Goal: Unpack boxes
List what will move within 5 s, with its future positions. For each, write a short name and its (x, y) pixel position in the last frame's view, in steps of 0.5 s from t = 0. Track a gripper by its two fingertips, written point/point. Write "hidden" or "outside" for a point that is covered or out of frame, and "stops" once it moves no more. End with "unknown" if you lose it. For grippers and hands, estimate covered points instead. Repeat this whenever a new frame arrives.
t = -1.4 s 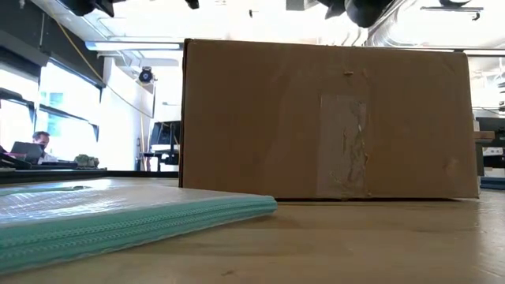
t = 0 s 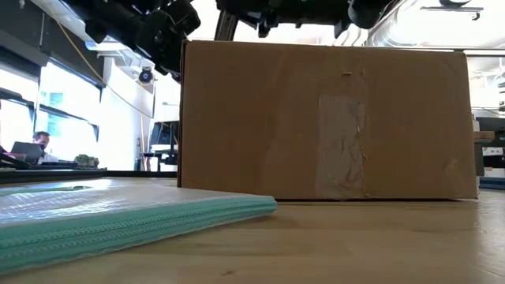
black and grey utility knife: (228, 17) (247, 22) (266, 26) (286, 30) (323, 32) (365, 33) (393, 32) (326, 13) (249, 16) (241, 25) (239, 27)
robot's left gripper: (217, 94)/(214, 89) (215, 96)/(212, 92) (213, 98)/(210, 93) (212, 99)/(208, 94) (212, 100)/(208, 95) (212, 99)/(208, 94) (210, 101)/(206, 96) (216, 36)/(213, 28) (206, 62)/(202, 56) (211, 86)/(207, 82) (210, 88)/(206, 84)
robot's right gripper: (215, 9)/(215, 12) (219, 25)/(220, 28) (227, 42)/(227, 44) (269, 51)/(268, 53) (310, 54)/(308, 55) (355, 54)/(354, 56) (381, 40)/(380, 41) outside outside/(250, 2) (225, 27)/(226, 29) (226, 28)/(226, 31)

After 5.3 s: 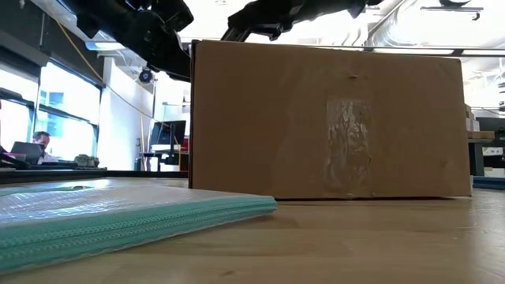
black and grey utility knife: (241, 28) (256, 28) (243, 21) (245, 26) (294, 25) (382, 22) hidden hidden hidden hidden (221, 2)
robot's left gripper: (209, 88)/(205, 85) (205, 93)/(200, 90) (203, 95)/(198, 91) (203, 96)/(198, 92) (203, 96)/(198, 92) (202, 97)/(198, 93) (214, 51)/(212, 44) outside outside outside outside
robot's right gripper: (229, 34)/(229, 37) (244, 44)/(242, 46) (234, 17)/(233, 20) (227, 42)/(227, 43) (282, 52)/(281, 54) (371, 39)/(369, 41) outside outside outside outside outside

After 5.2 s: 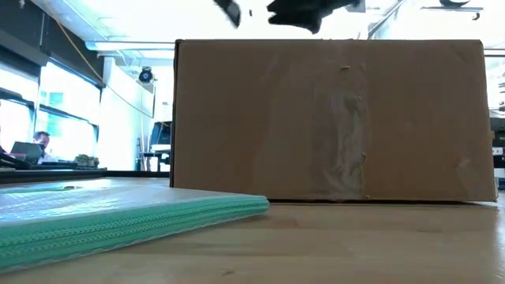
brown cardboard box: (331, 121) (331, 121) (331, 121) (331, 121) (329, 122) (324, 125) (327, 125) (326, 119) (324, 112) (324, 112) (376, 115)
black and grey utility knife: (221, 2) (142, 117) (101, 171) (87, 178) (96, 179) stops
robot's left gripper: outside (156, 106)/(156, 105) (121, 179)/(120, 176) (136, 152)/(137, 150) (202, 64)/(201, 55) (241, 72)/(237, 60) (228, 88)/(222, 76) (223, 61)/(217, 50) (255, 35)/(254, 26) (168, 31)/(154, 12) (222, 94)/(225, 92)
robot's right gripper: (266, 18)/(268, 28) (271, 16)/(272, 27) (273, 22)/(274, 33) (282, 49)/(281, 54) (301, 104)/(297, 99) (289, 72)/(293, 66) (296, 75)/(301, 74) (312, 97)/(316, 99) (308, 38)/(312, 39) (331, 84)/(333, 89) (292, 22)/(292, 34)

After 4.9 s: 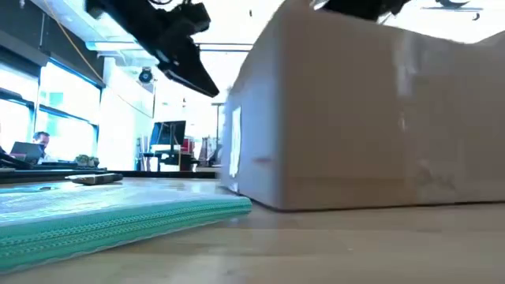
brown cardboard box: (375, 115) (379, 116) (376, 117) (371, 117) (366, 117) (347, 122) (340, 128) (342, 127) (342, 125) (334, 124) (329, 119)
robot's left gripper: (216, 94)/(218, 93) (230, 8)/(232, 2) (234, 1)/outside (240, 93)/(244, 88) (228, 114)/(233, 111) (219, 124)/(223, 121) (197, 101)/(202, 100) (227, 11)/outside (249, 91)/(249, 79) (246, 96)/(247, 86) (246, 102)/(250, 95)
robot's right gripper: (304, 35)/(303, 48) (250, 46)/(256, 54) (234, 64)/(240, 68) (359, 2)/(360, 16) outside (439, 98)/(446, 100) (389, 57)/(394, 59) (333, 98)/(331, 91) (309, 68)/(312, 61) (317, 108)/(321, 107) (313, 71)/(318, 70)

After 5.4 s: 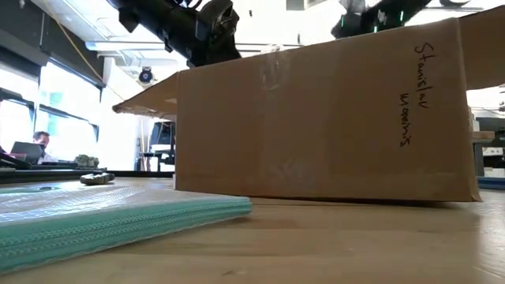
brown cardboard box: (327, 119) (336, 122) (339, 124) (348, 123) (338, 130) (341, 132) (346, 131) (343, 129) (339, 125) (343, 128) (354, 135)
robot's left gripper: (248, 98)/(252, 91) (273, 82)/(280, 74) (231, 56)/(236, 51) (214, 105)/(219, 103) (216, 121)/(220, 122) (207, 100)/(212, 100) (199, 6)/outside (254, 84)/(252, 79) (247, 89)/(248, 88) (231, 8)/(231, 7) (234, 75)/(235, 75)
robot's right gripper: (334, 119)/(339, 118) (291, 104)/(296, 104) (349, 24)/(344, 34) outside (422, 114)/(425, 109) (356, 50)/(359, 53) (334, 131)/(337, 133) (321, 93)/(322, 102) (330, 14)/(328, 28) (365, 90)/(359, 97) (372, 106)/(367, 106)

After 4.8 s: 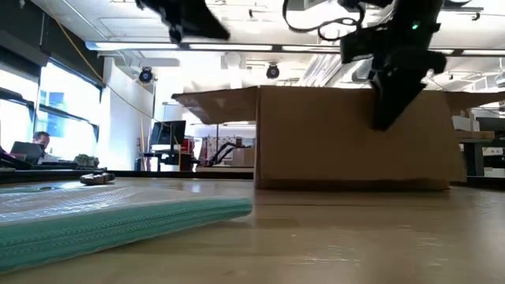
brown cardboard box: (353, 137) (355, 133) (362, 136) (362, 133) stops
mesh pouch with green zipper: (87, 215) (87, 215) (87, 215) (87, 215) (91, 213) (113, 203) (130, 195) (130, 194) (112, 161) (124, 132) (145, 110)
robot's left gripper: (230, 38)/(230, 37) (251, 107)/(251, 107) (196, 34)/(196, 34) outside outside outside outside outside (44, 144)/(41, 145) outside outside
robot's right gripper: (378, 140)/(375, 137) (341, 79)/(336, 83) (297, 62)/(297, 64) (254, 48)/(254, 53) (263, 52)/(260, 61) (288, 29)/(279, 41) (284, 51)/(278, 60) (279, 52)/(275, 61) (276, 12)/(269, 27) outside outside

